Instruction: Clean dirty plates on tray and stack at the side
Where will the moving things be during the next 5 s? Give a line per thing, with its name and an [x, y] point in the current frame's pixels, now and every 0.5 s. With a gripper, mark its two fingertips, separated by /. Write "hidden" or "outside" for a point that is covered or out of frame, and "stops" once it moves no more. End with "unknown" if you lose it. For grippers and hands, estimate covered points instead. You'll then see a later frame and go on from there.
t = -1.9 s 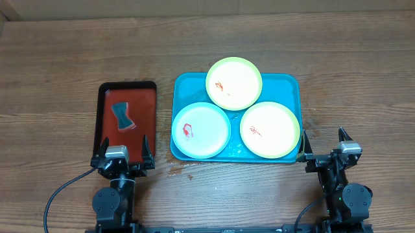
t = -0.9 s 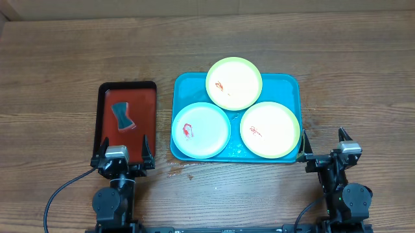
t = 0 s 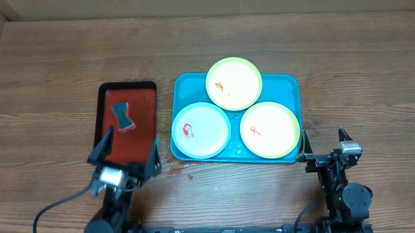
robot's left gripper: [113, 127]/[153, 137] [103, 116]/[143, 121] [96, 96]/[134, 90] [97, 119]/[124, 102] [105, 109]/[125, 96] [116, 112]/[126, 105] [110, 122]/[134, 107] [123, 123]/[124, 123] [118, 133]/[133, 124] [110, 127]/[135, 113] [120, 122]/[120, 122]

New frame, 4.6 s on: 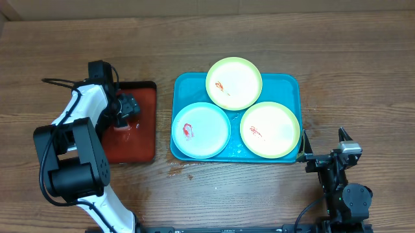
green and pink sponge: [122, 119] [122, 117] [122, 116] [123, 103] [160, 113] [199, 129] [199, 131] [200, 130] stops
robot's left gripper: [110, 125]/[133, 112] [118, 121]/[118, 121] [118, 109]/[118, 109] [117, 96]/[117, 96] [186, 113]/[186, 112] [201, 120]/[201, 120] [199, 123]/[199, 123] [199, 118]/[200, 118] [200, 122]/[200, 122] stops
robot's right gripper: [303, 131]/[338, 129] [303, 131]/[338, 129] [303, 131]/[338, 129] [303, 131]/[338, 129] [303, 131]/[338, 129] [303, 131]/[338, 129] [303, 131]/[338, 129] [296, 140]/[328, 122] [272, 128]/[296, 115] [248, 114]/[271, 115] [236, 110]/[248, 108]

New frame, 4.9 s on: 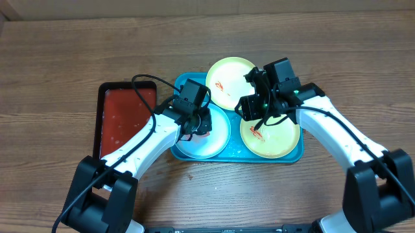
green and pink sponge: [201, 128] [201, 128] [201, 132] [201, 133] [194, 130] [196, 129] [193, 134] [167, 126] [138, 115] [122, 109] [121, 110]
light blue plate: [201, 130] [201, 130] [201, 130] [201, 130] [201, 130] [201, 129] [201, 130] [203, 122] [206, 113] [208, 104] [209, 96]
robot's left gripper: [201, 122]/[201, 122] [201, 122]/[201, 122] [201, 122]/[201, 122] [202, 128]/[207, 127] [184, 127]/[184, 127] [199, 123]/[199, 123] [192, 130]/[192, 130] [181, 115]/[181, 114] [126, 101]/[126, 101] [115, 105]/[115, 105] [115, 106]/[116, 105]
robot's right gripper: [237, 111]/[249, 108] [222, 121]/[234, 117] [224, 126]/[232, 123] [225, 126]/[231, 124] [225, 126]/[231, 124] [225, 126]/[231, 124] [226, 125]/[231, 124] [230, 124]/[230, 124] [233, 102]/[233, 102] [224, 82]/[224, 82] [219, 81]/[219, 81]

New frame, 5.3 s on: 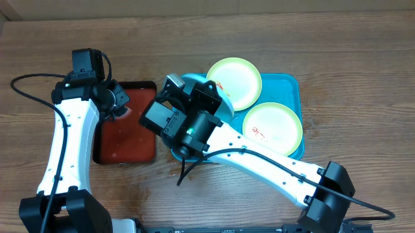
green and pink sponge: [121, 110] [121, 110] [121, 110] [121, 110] [121, 110] [121, 109] [121, 109] [121, 108] [122, 108] [151, 101] [194, 95]
light blue plate: [206, 99] [218, 99] [289, 71] [329, 79] [334, 87] stops
yellow-green plate: [233, 83] [233, 83] [233, 83] [233, 83] [233, 83] [233, 83] [233, 83] [233, 84] [231, 87] [220, 102] [212, 110]
robot's left gripper: [115, 106]/[116, 105] [116, 106]/[116, 106] [116, 106]/[116, 106] [116, 106]/[116, 106] [116, 106]/[116, 106] [116, 104]/[116, 104] [116, 104]/[116, 104] [116, 104]/[116, 104] [116, 104]/[116, 104] [152, 100]/[152, 100] [196, 98]/[196, 98]
robot's right gripper: [214, 87]/[214, 87] [234, 80]/[234, 80] [321, 67]/[321, 67] [360, 97]/[360, 97] [353, 98]/[362, 107] [318, 56]/[331, 62] [249, 71]/[264, 66] [253, 78]/[263, 74] [255, 78]/[255, 78] [239, 99]/[239, 99] [233, 101]/[239, 100]

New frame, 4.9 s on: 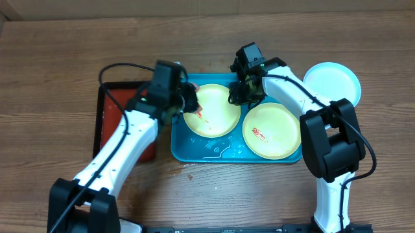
green and pink sponge: [192, 93] [206, 106] [209, 111] [209, 111] [207, 109] [198, 110] [191, 110] [200, 108] [202, 107] [198, 108] [198, 108]
robot's left gripper: [192, 98]/[192, 98] [204, 99]/[204, 99] [209, 105]/[209, 105] [191, 108]/[191, 108] [210, 103]/[211, 103] [201, 105]/[201, 105] [189, 104]/[189, 104] [208, 101]/[208, 101] [194, 105]/[199, 104] [195, 98]/[205, 96] [194, 100]/[200, 99]

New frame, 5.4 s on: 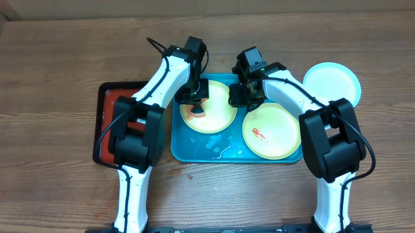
green and pink sponge: [198, 108] [199, 111] [196, 112] [190, 106] [168, 93] [139, 96] [124, 101] [123, 100] [124, 100] [127, 99] [129, 98]
yellow-green plate: [209, 107] [209, 107] [209, 107] [207, 107] [210, 107] [217, 90] [223, 77] [235, 73] [265, 72] [303, 77] [334, 82]
robot's left gripper: [198, 103]/[198, 103] [199, 107]/[199, 107] [206, 108]/[206, 108] [181, 106]/[181, 106] [167, 86]/[167, 86] [121, 86]/[122, 86] [116, 97]/[117, 96] [117, 96]/[117, 96] [119, 95]/[119, 95] [123, 93]/[123, 93] [123, 93]/[123, 93]
robot's right gripper: [235, 103]/[235, 103] [235, 103]/[235, 103] [235, 103]/[236, 103] [233, 103]/[233, 103] [236, 104]/[236, 104] [244, 75]/[244, 75] [233, 65]/[233, 65] [235, 67]/[235, 67] [326, 65]/[326, 65] [364, 87]/[364, 87] [356, 89]/[370, 98]

